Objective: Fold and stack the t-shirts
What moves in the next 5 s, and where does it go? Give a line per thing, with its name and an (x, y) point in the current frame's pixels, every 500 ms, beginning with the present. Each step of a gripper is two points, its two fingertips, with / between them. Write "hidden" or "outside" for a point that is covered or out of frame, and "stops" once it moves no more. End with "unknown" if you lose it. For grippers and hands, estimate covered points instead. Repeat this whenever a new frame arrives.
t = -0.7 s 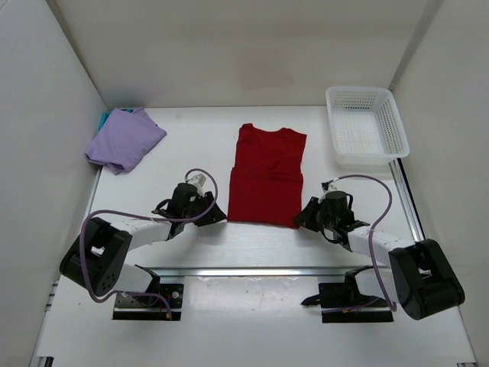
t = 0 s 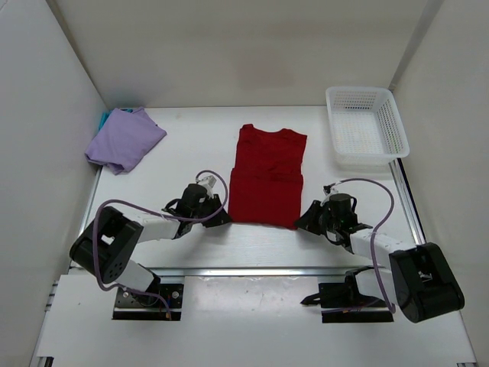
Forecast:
red t-shirt: (267, 177) (264, 183) (262, 186) (264, 172) (264, 173) (261, 180) (258, 186) (258, 186) (258, 186) (257, 185) (194, 159)
robot's left gripper: (228, 220)/(232, 219) (222, 223)/(222, 223) (227, 178)/(227, 178) (230, 144)/(232, 143) (233, 152)/(239, 149) (230, 196)/(235, 194) (232, 174)/(237, 171) (228, 165)/(232, 162) (209, 168)/(222, 160) (229, 187)/(241, 182) (249, 146)/(250, 146)
robot's right gripper: (295, 223)/(295, 223) (286, 238)/(286, 238) (303, 186)/(303, 186) (299, 150)/(299, 150) (300, 156)/(300, 156) (289, 199)/(289, 199) (284, 176)/(284, 176) (283, 166)/(283, 166) (278, 154)/(285, 157) (279, 185)/(287, 187) (289, 191)/(296, 194)

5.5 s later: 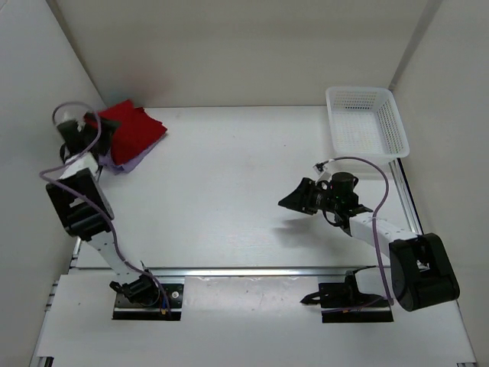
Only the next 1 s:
robot's left gripper: (114, 139)/(121, 121) (123, 173)/(130, 152) (206, 204)/(225, 199)
robot's right gripper: (280, 203)/(286, 205) (271, 210)/(278, 210) (271, 225)/(287, 225)

